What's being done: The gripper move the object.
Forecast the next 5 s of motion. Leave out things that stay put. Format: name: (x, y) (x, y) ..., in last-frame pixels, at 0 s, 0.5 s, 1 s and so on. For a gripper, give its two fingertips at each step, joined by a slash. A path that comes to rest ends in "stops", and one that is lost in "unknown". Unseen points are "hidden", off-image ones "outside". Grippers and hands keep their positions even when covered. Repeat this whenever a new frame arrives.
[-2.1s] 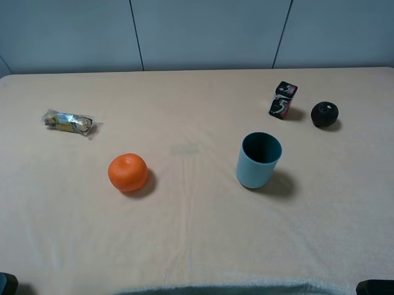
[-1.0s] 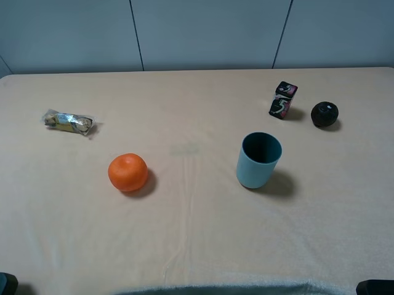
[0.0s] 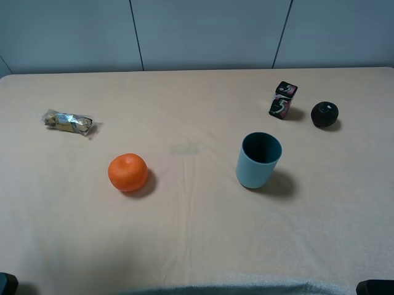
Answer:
black robot gripper: outside outside outside (29, 86)/(3, 117) (43, 91)/(11, 121) (56, 95)/(20, 124) (66, 93)/(36, 120) (76, 104)/(51, 131) (83, 108)/(63, 133) (84, 109)/(69, 131) (80, 112)/(72, 128)

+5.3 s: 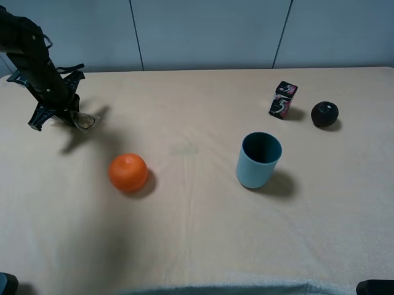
clear-wrapped pack of gold chocolates: (74, 119) (67, 114) (61, 102) (65, 97) (73, 93) (93, 88) (124, 81) (163, 87) (191, 107) (205, 125) (211, 136)
black robot gripper: (78, 114)/(73, 126) (73, 110)/(69, 122) (67, 99)/(62, 111) (70, 94)/(59, 102) (82, 93)/(67, 98) (103, 90)/(86, 91) (134, 85)/(117, 82) (172, 91)/(156, 86) (199, 112)/(185, 104) (212, 130)/(200, 122) (219, 142)/(207, 132)

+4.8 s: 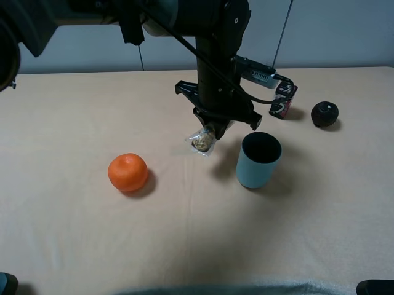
clear-wrapped pack of gold chocolates: (211, 134) (212, 139) (214, 145) (216, 150) stops
black robot gripper: (218, 139)/(206, 130) (219, 144)/(208, 135) (222, 144)/(209, 135) (224, 143)/(210, 136) (226, 138)/(210, 130) (228, 132)/(209, 123) (230, 127)/(208, 116) (239, 101)/(210, 88) (238, 58)/(187, 37) (217, 33)/(152, 4) outside

